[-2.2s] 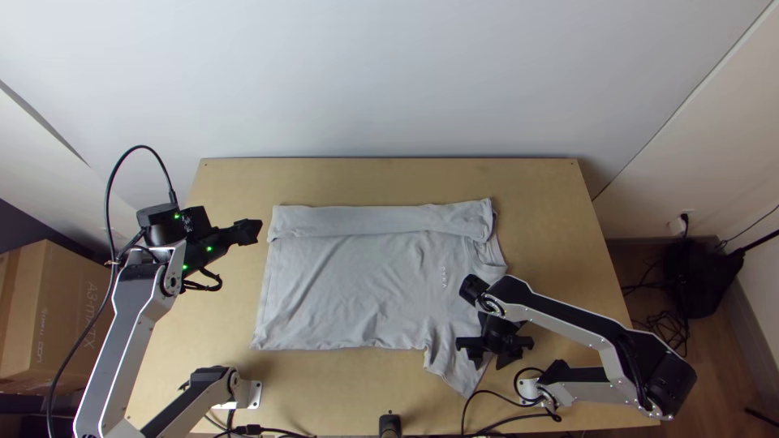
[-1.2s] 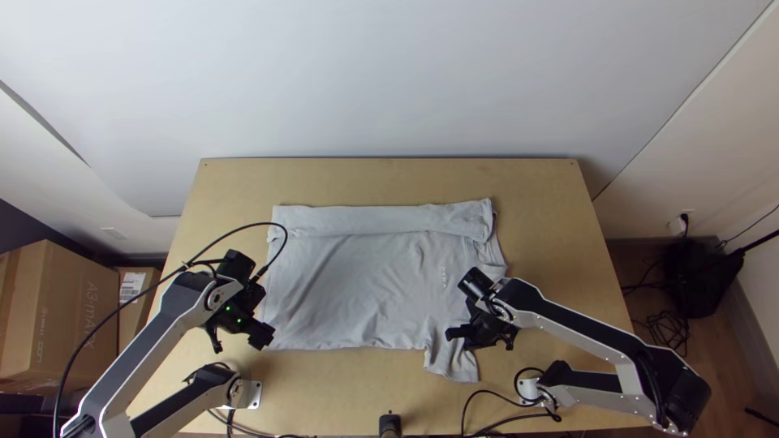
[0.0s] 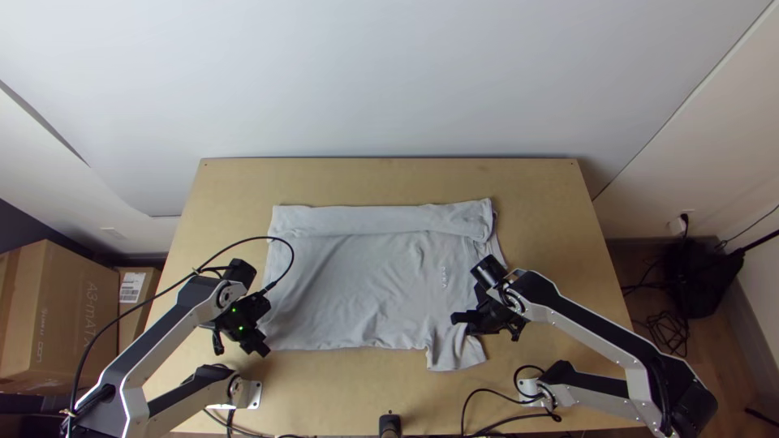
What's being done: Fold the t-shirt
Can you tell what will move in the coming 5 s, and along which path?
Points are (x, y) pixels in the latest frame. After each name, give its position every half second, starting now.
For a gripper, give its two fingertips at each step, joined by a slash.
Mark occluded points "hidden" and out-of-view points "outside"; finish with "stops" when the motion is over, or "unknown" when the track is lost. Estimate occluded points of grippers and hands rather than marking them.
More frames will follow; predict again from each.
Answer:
light grey t-shirt: (387, 281) (386, 279) (385, 271) (383, 256) (383, 245) (383, 240) stops
robot's left gripper: (245, 336)/(268, 357) (239, 330)/(263, 349) (253, 294)/(278, 311) (263, 271)/(263, 271) (258, 248)/(258, 248) (255, 217)/(278, 223) (276, 205)/(276, 205) (263, 219)/(287, 221) (253, 226)/(270, 220) (262, 236)/(277, 230) (276, 233)/(293, 230)
robot's right gripper: (450, 331)/(482, 332) (467, 312)/(498, 318) (469, 293)/(500, 299) (481, 268)/(513, 277) (482, 245)/(514, 253) (472, 220)/(503, 227) (467, 205)/(495, 212) (479, 200)/(507, 208) (511, 169)/(530, 189) (519, 171)/(526, 196) (523, 170)/(530, 194)

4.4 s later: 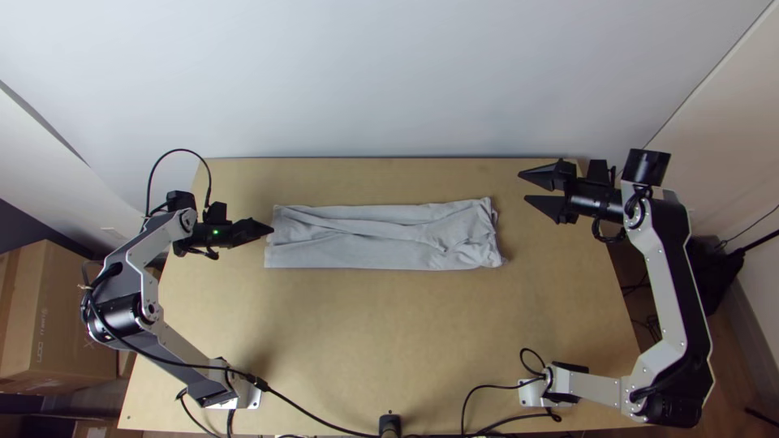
light grey t-shirt: (383, 236) (383, 236) (380, 237) (357, 239) (316, 242) (309, 243) (331, 241) (343, 239) (352, 238) stops
robot's left gripper: (260, 236)/(275, 229) (270, 234)/(287, 229) (291, 234)/(311, 233) (234, 246)/(255, 239) (182, 253)/(210, 248) (210, 214)/(246, 228) (268, 194)/(299, 216) (333, 204)/(356, 226) (363, 211)/(385, 233) (377, 208)/(399, 231) (404, 206)/(429, 227)
robot's right gripper: (517, 170)/(525, 196) (523, 170)/(530, 194) (522, 172)/(529, 194) (517, 180)/(525, 202) (510, 185)/(521, 206) (507, 190)/(520, 210) (504, 207)/(518, 226) (504, 222)/(518, 240) (489, 240)/(506, 256) (488, 245)/(506, 260) (475, 250)/(496, 263)

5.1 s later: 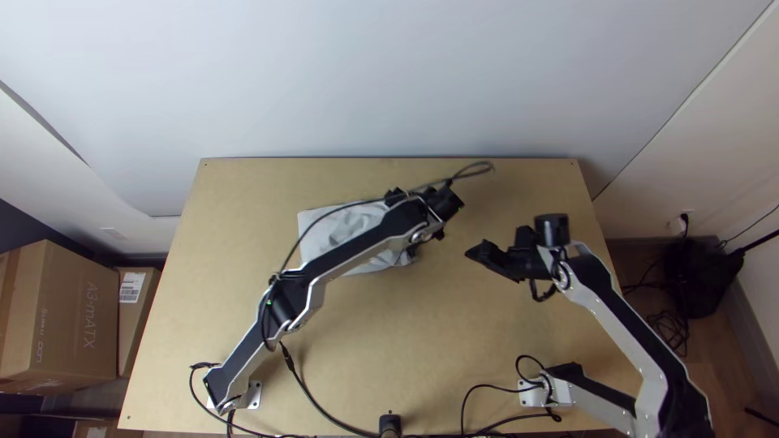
light grey t-shirt: (357, 238) (357, 238) (357, 238) (357, 238) (357, 238) (358, 238) (358, 238) (360, 239) (416, 226) (485, 209) (532, 198)
robot's left gripper: (401, 195)/(428, 215) (292, 113)/(337, 123) (194, 114)/(242, 110) (150, 130)/(198, 120) (136, 139)/(182, 125) (123, 143)/(170, 128) (100, 149)/(149, 133) (86, 153)/(136, 136) stops
robot's right gripper: (463, 252)/(486, 264) (395, 237)/(422, 244) (372, 251)/(401, 256) (374, 255)/(402, 258) (395, 244)/(424, 248) (416, 230)/(441, 237) (396, 219)/(419, 224) (376, 227)/(399, 231) (442, 205)/(462, 215) (530, 194)/(545, 212) (567, 191)/(581, 209)

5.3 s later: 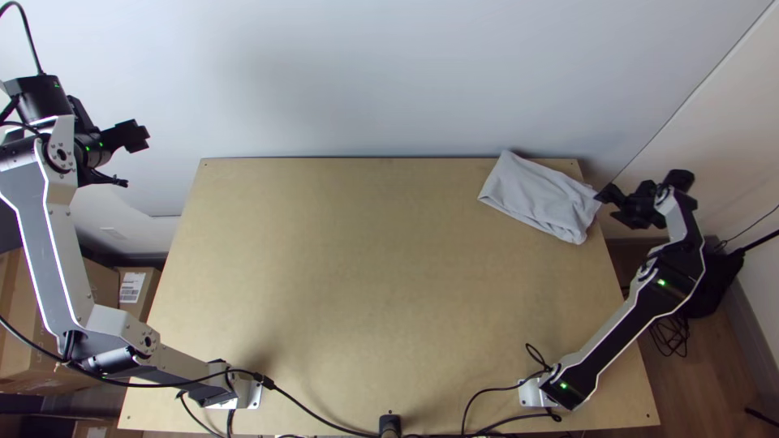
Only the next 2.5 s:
robot's left gripper: (89, 151)/(137, 135) (108, 141)/(153, 124) (78, 167)/(129, 151) (121, 238)/(170, 227) (183, 265)/(223, 259) (193, 270)/(230, 264)
robot's right gripper: (596, 195)/(615, 213) (714, 87)/(758, 104) (744, 109)/outside (654, 201)/(715, 207) (574, 251)/(616, 253) (566, 260)/(598, 272)

